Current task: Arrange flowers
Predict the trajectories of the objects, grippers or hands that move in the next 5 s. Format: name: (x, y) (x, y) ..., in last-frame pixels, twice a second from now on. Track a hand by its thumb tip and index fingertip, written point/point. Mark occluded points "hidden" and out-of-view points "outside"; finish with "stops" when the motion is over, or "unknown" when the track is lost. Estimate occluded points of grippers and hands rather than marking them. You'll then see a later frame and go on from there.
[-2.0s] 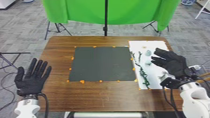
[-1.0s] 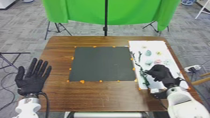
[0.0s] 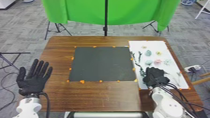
green leafy sprig: (144, 78) (146, 79) (132, 70) (114, 70) (93, 72) (85, 76) (84, 77) (84, 76) stops
left robot hand: (23, 68)/(36, 60) (22, 69)/(36, 61) (22, 70)/(36, 62) (25, 69)/(39, 61) (31, 65)/(44, 58) (36, 63)/(50, 57) (30, 64)/(44, 57) (34, 63)/(48, 57) (39, 63)/(52, 57) (36, 65)/(50, 59) (33, 67)/(46, 61)
right robot hand: (144, 80)/(147, 73) (146, 81)/(149, 78) (135, 72)/(137, 70) (113, 68)/(115, 65) (93, 68)/(94, 65) (87, 73)/(88, 70) (86, 72)/(87, 68) (86, 74)/(87, 68) (86, 75)/(87, 68) (109, 75)/(112, 68) (138, 75)/(144, 68)

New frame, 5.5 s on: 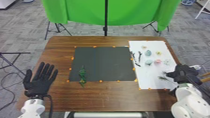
branched thistle stem: (170, 79) (168, 75) (166, 71) (153, 70) (132, 72) (112, 73) (102, 73) (99, 73) stops
left robot hand: (29, 70)/(43, 62) (30, 71)/(43, 64) (31, 72)/(43, 65) (33, 71)/(45, 64) (36, 69)/(48, 62) (39, 66)/(51, 60) (39, 66)/(51, 59) (36, 66)/(48, 60) (34, 67)/(46, 60) (33, 68)/(45, 61) (32, 68)/(44, 62)
right robot hand: (166, 75)/(176, 69) (166, 74)/(171, 70) (165, 74)/(166, 70) (152, 73)/(153, 70) (133, 73)/(134, 68) (113, 72)/(115, 67) (104, 74)/(107, 67) (102, 77)/(106, 68) (111, 72)/(116, 63) (126, 63)/(133, 55) (134, 57)/(141, 50)

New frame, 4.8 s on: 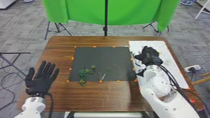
forked dark green twig: (136, 59) (136, 59) (135, 59) (131, 61) (125, 64) (120, 68) (117, 72) stops
left robot hand: (32, 68)/(44, 61) (33, 69)/(45, 62) (33, 69)/(46, 62) (34, 70)/(46, 63) (34, 70)/(47, 64) (34, 71)/(47, 64) (33, 71)/(46, 64) (32, 71)/(45, 64) (33, 71)/(45, 65) stops
right robot hand: (135, 57)/(143, 49) (134, 58)/(139, 51) (133, 58)/(135, 52) (129, 61)/(130, 54) (123, 64)/(123, 58) (117, 67)/(117, 61) (116, 72)/(116, 65) (115, 74)/(116, 64) (113, 76)/(116, 66) (112, 79)/(116, 70) (110, 82)/(116, 72)

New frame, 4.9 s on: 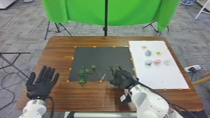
left robot hand: (33, 73)/(45, 66) (33, 73)/(45, 66) (33, 73)/(45, 67) (32, 73)/(45, 67) (33, 73)/(45, 67) (33, 73)/(45, 66) (35, 71)/(47, 65) (37, 68)/(49, 62) (37, 66)/(49, 60) stops
right robot hand: (110, 82)/(116, 72) (111, 81)/(116, 71) (119, 66)/(125, 61) (144, 62)/(145, 53) (144, 65)/(145, 57) (138, 66)/(138, 60) (94, 62)/(92, 57) (73, 65)/(70, 60) (72, 70)/(69, 64) (72, 71)/(69, 65) (72, 72)/(70, 66)

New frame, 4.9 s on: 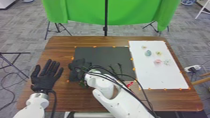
left robot hand: (38, 65)/(50, 60) (38, 65)/(50, 60) (39, 66)/(51, 60) (37, 66)/(49, 60) (32, 67)/(46, 60) (27, 67)/(42, 60) (31, 68)/(44, 61) (30, 71)/(43, 64) (32, 68)/(44, 62) (33, 66)/(45, 59) (34, 63)/(46, 57)
right robot hand: (72, 71)/(70, 66) (74, 72)/(72, 66) (75, 73)/(73, 65) (80, 66)/(78, 55) (111, 63)/(110, 52) (156, 65)/(157, 54) (154, 66)/(154, 60) (150, 64)/(150, 58) (110, 59)/(109, 53) (79, 56)/(77, 50) (80, 59)/(77, 52)

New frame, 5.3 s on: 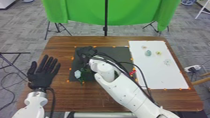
small white flower sprig: (167, 62) (167, 62) hidden (167, 62) (158, 59) (146, 55) (114, 55) (91, 64) hidden hidden (90, 70)
left robot hand: (34, 62)/(46, 55) (34, 63)/(46, 57) (31, 67)/(44, 60) (31, 68)/(43, 61) (31, 69)/(44, 62) (32, 70)/(44, 63) (33, 69)/(46, 62) (35, 68)/(47, 61) (36, 67)/(48, 60) stops
right robot hand: (81, 61)/(77, 53) (89, 59)/(88, 46) (134, 53)/(137, 42) (160, 62)/(163, 53) (156, 61)/(158, 54) (147, 57)/(147, 51) (116, 57)/(114, 51) (92, 63)/(90, 58) (88, 68)/(85, 62) (90, 69)/(86, 61) (90, 69)/(86, 62)

